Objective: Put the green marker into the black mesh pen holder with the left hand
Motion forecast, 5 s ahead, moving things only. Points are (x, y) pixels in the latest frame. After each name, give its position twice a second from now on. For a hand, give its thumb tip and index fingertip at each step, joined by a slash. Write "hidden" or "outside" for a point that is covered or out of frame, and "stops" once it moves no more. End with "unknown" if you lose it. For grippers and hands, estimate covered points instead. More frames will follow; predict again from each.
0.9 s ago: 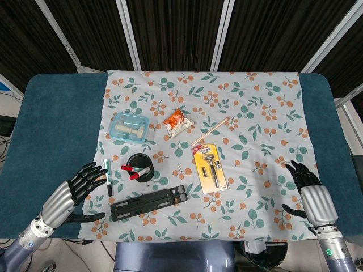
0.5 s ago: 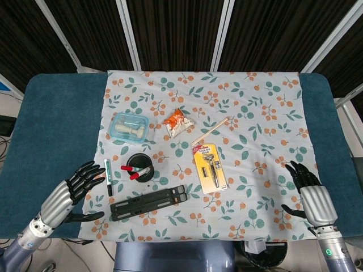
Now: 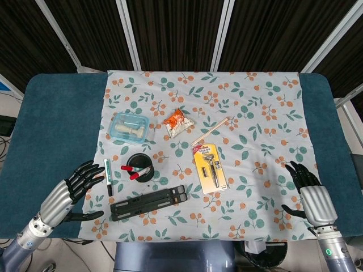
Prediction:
green marker with black cap: (108, 177) (108, 177) (108, 177) (108, 177) (108, 177) (108, 177) (108, 177) (107, 178) (106, 178) (104, 177) (106, 165)
left robot hand: (103, 212)/(104, 177) (102, 207)/(106, 173) (91, 192)/(108, 165) (90, 185)/(106, 167) (99, 183)/(113, 171) (105, 181)/(118, 173) (107, 181)/(119, 173) (107, 180)/(118, 174) (107, 181)/(116, 174) (105, 180)/(112, 171) (108, 170)/(110, 162)

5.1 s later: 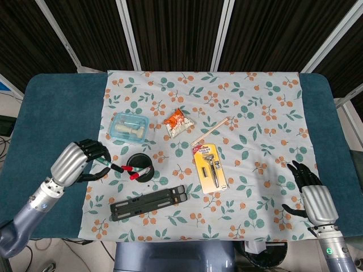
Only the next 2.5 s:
green marker with black cap: (107, 163) (137, 156) (145, 158) (141, 161) (138, 165) (141, 167)
left robot hand: (109, 168)/(109, 160) (132, 168)/(141, 153) (139, 169)/(148, 155) (137, 172)/(146, 158) (133, 173)/(144, 155) (128, 172)/(142, 144)

